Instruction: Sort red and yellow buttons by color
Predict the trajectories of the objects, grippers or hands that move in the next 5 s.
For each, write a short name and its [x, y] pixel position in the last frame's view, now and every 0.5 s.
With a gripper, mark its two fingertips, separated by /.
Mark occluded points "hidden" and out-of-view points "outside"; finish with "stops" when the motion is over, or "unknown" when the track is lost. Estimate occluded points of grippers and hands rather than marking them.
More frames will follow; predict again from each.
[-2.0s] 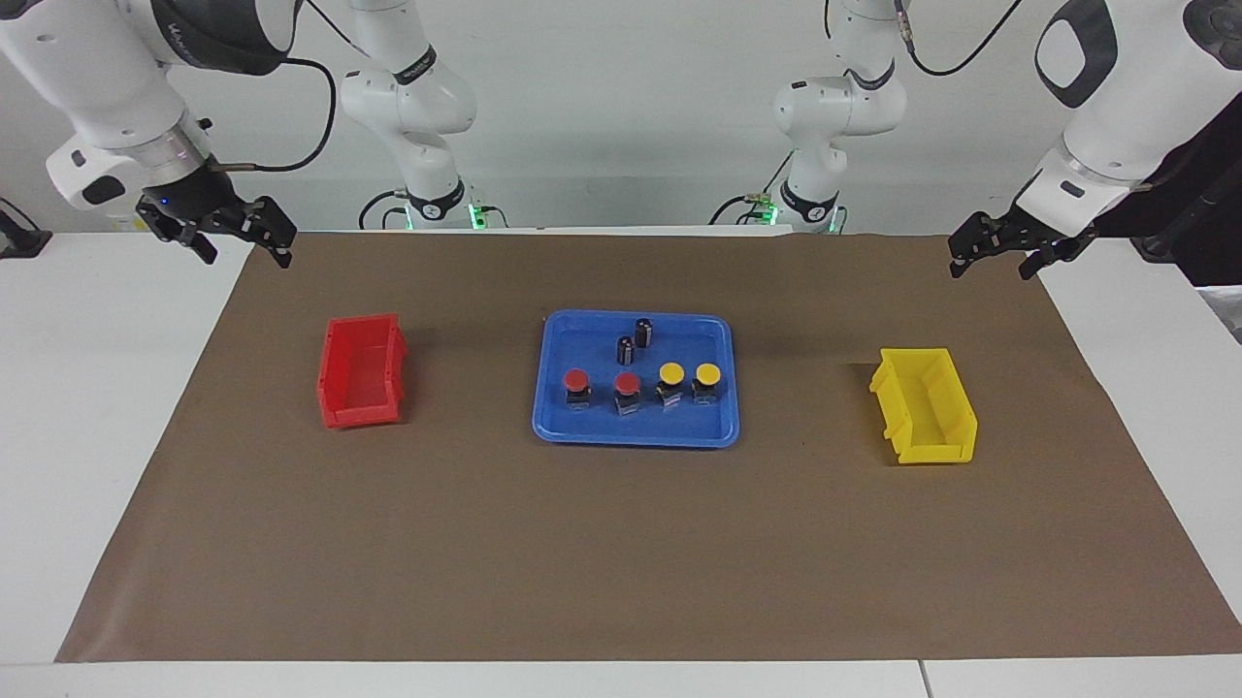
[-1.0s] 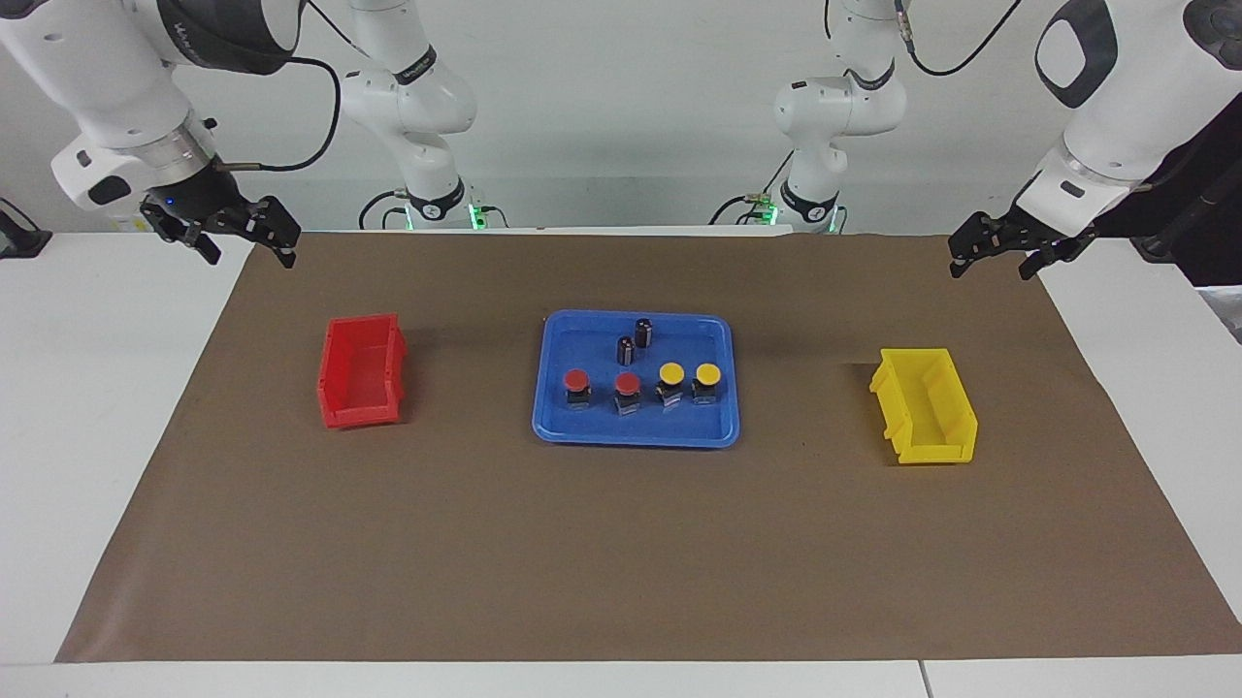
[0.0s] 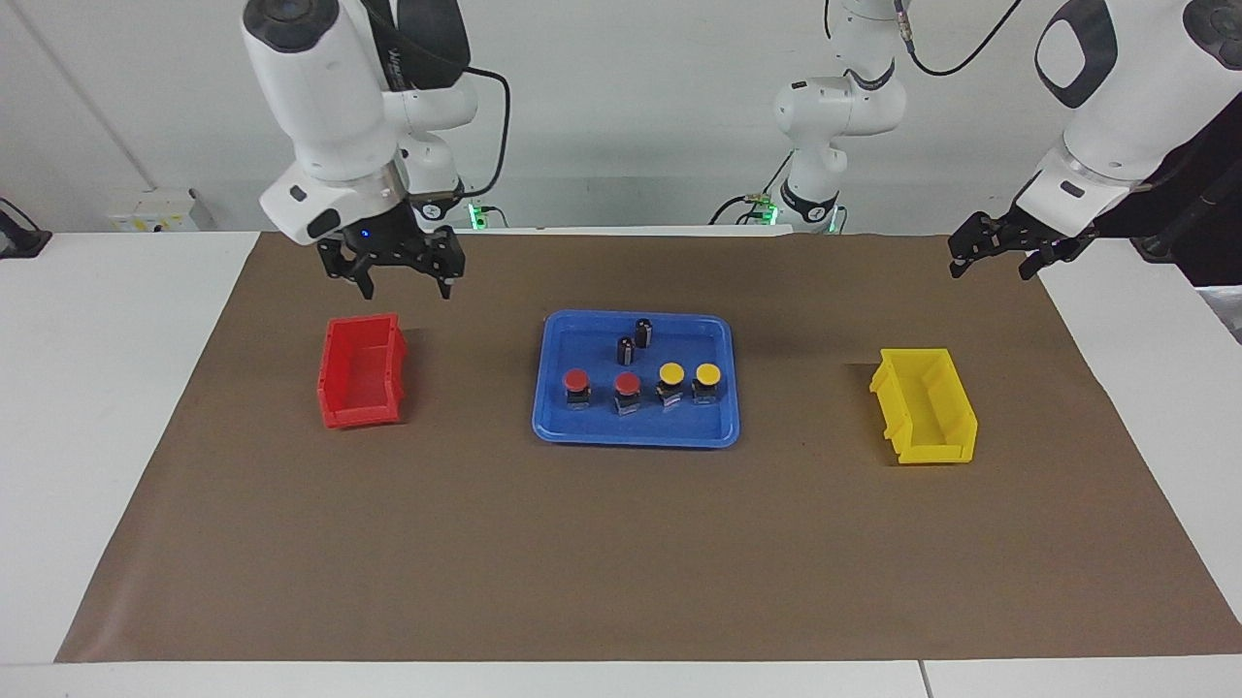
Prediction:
red push button: [576, 388] [576, 388] [576, 388] [576, 388] [576, 388] [575, 387] [532, 377] [383, 340] [329, 338] [351, 345] [362, 348]
yellow push button: [706, 382] [706, 382] [706, 382] [706, 382] [706, 382] [706, 382] [706, 382] [706, 382] [707, 382] [710, 384] [731, 355]
robot's left gripper: [959, 272]/[1023, 273] [959, 272]/[1023, 273] [959, 272]/[1023, 273] [975, 270]/[1038, 269] [949, 299]/[1008, 290] [814, 345]/[861, 322] [736, 390]/[779, 366] [703, 387]/[743, 366] [697, 383]/[736, 364] [699, 385]/[722, 374] [708, 368]/[728, 358]
robot's right gripper: [372, 295]/[443, 295] [510, 387]/[570, 389] [539, 395]/[594, 396] [542, 391]/[595, 391] [550, 387]/[596, 387] [560, 387]/[589, 386] [528, 375]/[551, 375] [342, 328]/[366, 326] [319, 337]/[342, 334] [339, 344]/[360, 341] [355, 350]/[375, 346]

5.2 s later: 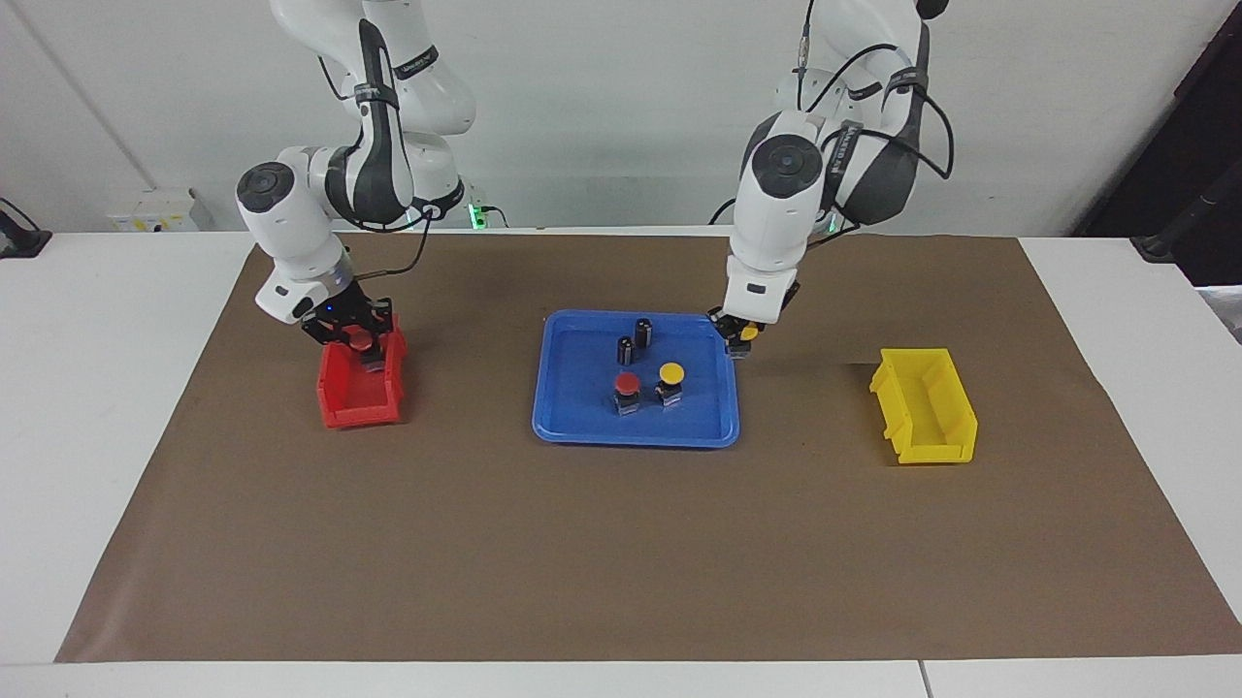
red push button: [627, 392] [627, 392] [627, 392] [627, 392] [627, 392] [627, 392] [627, 392] [614, 395] [534, 392] [373, 369] [354, 377]
yellow push button: [743, 339] [916, 331] [970, 334] [941, 356] [925, 376] [919, 384] stops
robot's left gripper: [730, 342]/[750, 332] [934, 326]/[956, 316] [974, 332]/[996, 325] [940, 351]/[962, 346] [922, 378]/[942, 373] [914, 384]/[935, 379] [914, 373]/[949, 365] [951, 288]/[1013, 287] [958, 257]/[1024, 257] [757, 325]/[811, 310] [648, 367]/[695, 350]
robot's right gripper: [356, 350]/[377, 346] [349, 352]/[381, 345] [352, 346]/[393, 338] [548, 368]/[591, 366] [611, 402]/[651, 401] [605, 400]/[644, 399] [611, 395]/[648, 394] [616, 393]/[637, 392] [519, 386]/[544, 387] [338, 367]/[363, 365] [341, 374]/[364, 371]

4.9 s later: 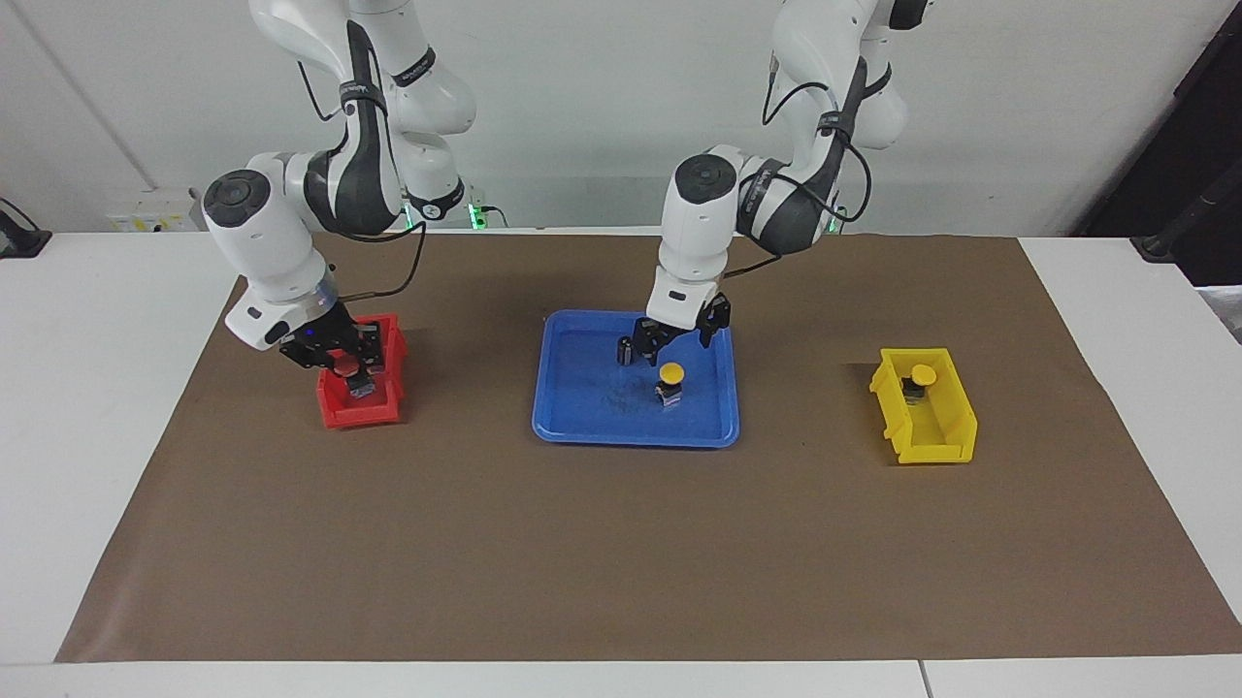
yellow push button: [670, 384] [670, 384] [670, 384] [726, 367] [831, 342] [949, 348] [954, 384] [944, 402] [934, 420] stops
robot's left gripper: [651, 363]/[700, 346] [642, 380]/[689, 363] [656, 382]/[679, 374] [683, 368]/[704, 357] [826, 336]/[848, 325] [949, 341]/[972, 333] [948, 378]/[970, 372] [937, 404]/[958, 398] [927, 416]/[950, 409] [934, 394]/[970, 385] [965, 301]/[1028, 298]
robot's right gripper: [340, 374]/[364, 371] [348, 378]/[371, 374] [348, 381]/[378, 376] [312, 368]/[360, 360] [260, 301]/[329, 297] [214, 249]/[288, 250] stops

